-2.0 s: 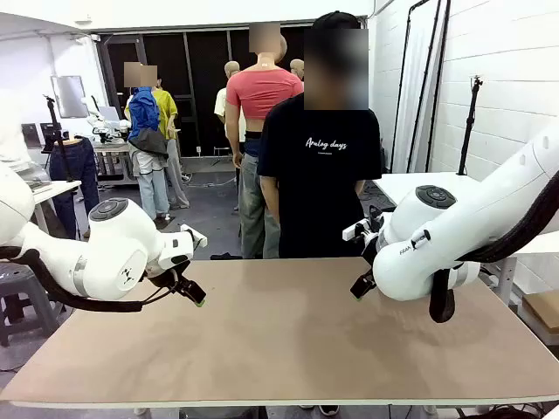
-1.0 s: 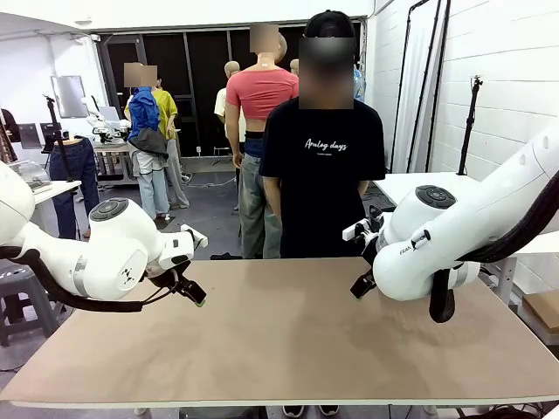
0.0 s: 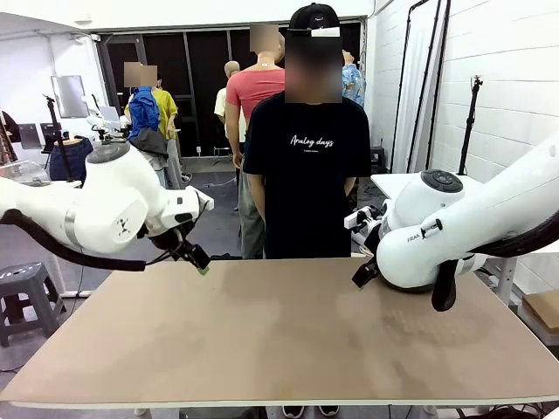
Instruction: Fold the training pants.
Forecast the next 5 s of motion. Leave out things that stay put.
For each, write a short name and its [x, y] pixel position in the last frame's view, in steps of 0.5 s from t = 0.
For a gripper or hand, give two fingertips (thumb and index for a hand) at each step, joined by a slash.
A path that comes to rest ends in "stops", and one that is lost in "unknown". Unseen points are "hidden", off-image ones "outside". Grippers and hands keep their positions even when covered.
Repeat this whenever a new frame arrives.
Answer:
gray training pants: hidden [412, 252] [412, 252] [412, 252] [412, 252] [412, 252] [412, 252] [406, 221] [377, 162] [292, 168] [285, 177]
hand on the left: outside [264, 268]/[259, 277] [278, 264]/[273, 274] [305, 251]/[302, 259] [382, 199]/[391, 203] [415, 232]/[425, 236] [414, 236]/[425, 241] [406, 206]/[416, 207] [371, 143]/[380, 137] [275, 140]/[281, 134] [279, 151]/[285, 159]
hand on the right: outside [358, 260]/[363, 270] [351, 259]/[356, 270] [350, 257]/[355, 268] [364, 255]/[369, 264] [368, 253]/[373, 263] [368, 250]/[375, 259] [371, 237]/[378, 244] [370, 211]/[376, 219] [344, 197]/[341, 217] [313, 174]/[299, 200]
robot's left gripper: [204, 276]/[179, 262] [208, 249]/[182, 235] [209, 244]/[182, 231] [205, 249]/[178, 236] stops
robot's right gripper: [382, 272]/[358, 289] [385, 240]/[360, 256] [391, 225]/[365, 242] [396, 229]/[370, 246] [400, 232]/[374, 250] stops

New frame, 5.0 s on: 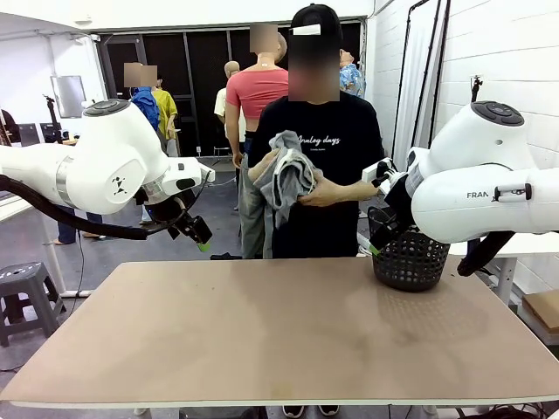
gray training pants: [285, 177] [279, 216] [292, 231] [298, 242] [300, 245] [300, 247] [300, 251] [306, 248] [308, 245] [298, 265] [293, 254]
hand on the left: [279, 151]/[285, 159] [249, 189]/[245, 199] [271, 192]/[270, 200] [270, 186]/[266, 196] [264, 172]/[260, 183] [263, 156]/[257, 169] [263, 171]/[257, 179] [277, 196]/[276, 206] [275, 205]/[279, 217] [252, 205]/[251, 214] [246, 180]/[243, 189]
hand on the right: [313, 174]/[299, 200] [287, 175]/[289, 185] [295, 180]/[297, 189] [313, 176]/[312, 185] [331, 159]/[331, 171] [343, 162]/[348, 176] [336, 167]/[342, 179] [319, 157]/[323, 171] [318, 149]/[322, 163] [334, 182]/[334, 194] [338, 176]/[334, 186]

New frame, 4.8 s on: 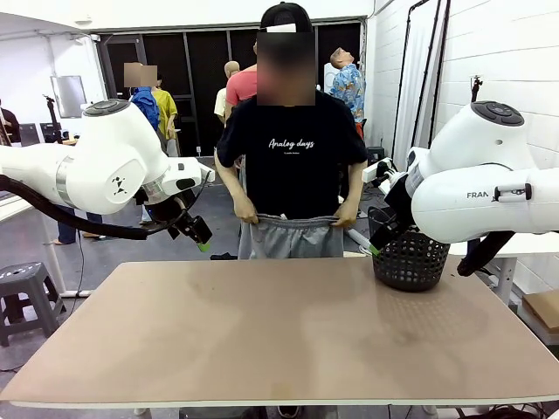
gray training pants: [296, 285] [288, 207] [285, 179] [284, 184] [290, 190] [303, 196] [309, 195] [304, 193] [300, 191] [295, 184] [292, 180]
hand on the left: [257, 216]/[255, 223] [229, 125]/[224, 139] [218, 90]/[214, 106] [215, 77]/[213, 93] [239, 67]/[259, 80] [278, 93]/[277, 105] [285, 95]/[290, 105] [288, 100]/[297, 112] [289, 102]/[301, 115] [282, 91]/[292, 101] [281, 84]/[288, 94]
hand on the right: [336, 216]/[332, 224] [341, 116]/[338, 128] [346, 76]/[342, 87] [345, 70]/[338, 90] [326, 63]/[319, 90] [315, 91]/[310, 113] [316, 95]/[308, 114] [312, 99]/[304, 114] [311, 116]/[304, 128] [321, 183]/[314, 195] [326, 217]/[320, 229]

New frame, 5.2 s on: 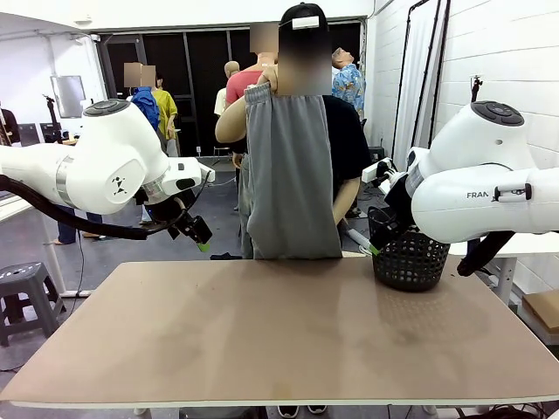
gray training pants: [292, 179] [285, 180] [292, 182] [298, 188] [297, 198] [287, 200] [279, 199] [277, 200] [279, 200] [279, 200] [284, 198]
hand on the left: [282, 82]/[288, 93] [277, 83]/[280, 95] [290, 87]/[299, 98] [300, 98]/[307, 109] [280, 116]/[284, 131] [272, 119]/[274, 135] [274, 120]/[277, 135] [279, 121]/[284, 137] stops
hand on the right: [327, 222]/[321, 233] [332, 219]/[329, 234] [334, 188]/[332, 209] [323, 108]/[314, 120] [329, 123]/[321, 141] [322, 123]/[313, 140] [308, 121]/[299, 136] [307, 116]/[296, 122] [321, 135]/[311, 135] [340, 194]/[339, 201] [355, 237]/[358, 250]

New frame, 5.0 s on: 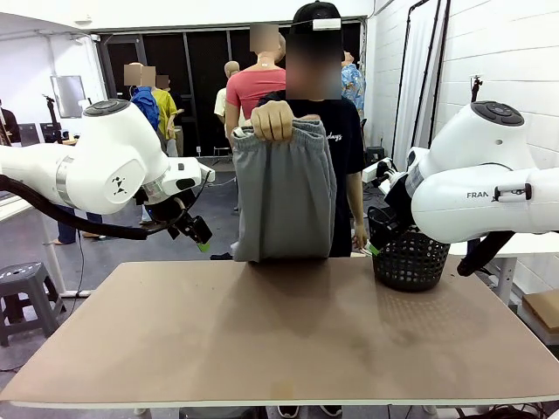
gray training pants: [284, 198] [285, 188] [288, 187] [286, 190] [289, 194] [292, 198] [293, 199] stops
hand on the left: [283, 121]/[287, 139] [287, 106]/[293, 123] [292, 101]/[296, 119] [292, 110]/[295, 128] [296, 117]/[299, 135] [300, 123]/[303, 141] [303, 125]/[306, 143] [306, 127]/[310, 145] stops
robot's left gripper: [205, 249]/[178, 237] [205, 249]/[178, 237] [205, 249]/[178, 237] [205, 249]/[178, 237] [205, 249]/[178, 237] [193, 252]/[170, 234] [188, 247]/[179, 222] [184, 258]/[187, 233] [184, 255]/[186, 230] [190, 251]/[198, 226] [208, 242]/[214, 216]
robot's right gripper: [400, 232]/[374, 250] [400, 232]/[374, 250] [400, 232]/[374, 250] [400, 232]/[374, 250] [400, 232]/[374, 250] [401, 227]/[380, 249] [400, 216]/[393, 245] [396, 217]/[396, 246] [396, 216]/[396, 246] [389, 219]/[391, 248] [376, 221]/[375, 248]

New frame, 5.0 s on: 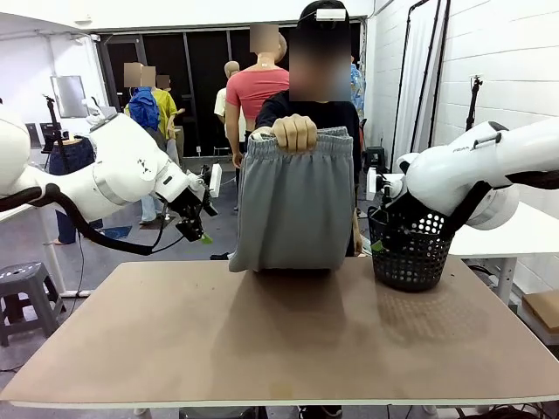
robot's left gripper: [208, 242]/[214, 216] [220, 239]/[225, 213] [234, 241]/[240, 215] [243, 237]/[248, 211] [253, 232]/[255, 207] [259, 221]/[257, 198] [259, 222]/[257, 199] [266, 208]/[263, 186] [274, 200]/[273, 178] [280, 192]/[279, 172] [280, 186]/[280, 169]
robot's right gripper: [376, 221]/[375, 248] [364, 216]/[362, 243] [356, 216]/[354, 241] [346, 216]/[347, 241] [341, 215]/[342, 240] [333, 202]/[334, 227] [333, 199]/[335, 224] [325, 185]/[326, 209] [319, 175]/[324, 199] [318, 163]/[322, 185] [315, 166]/[319, 185]

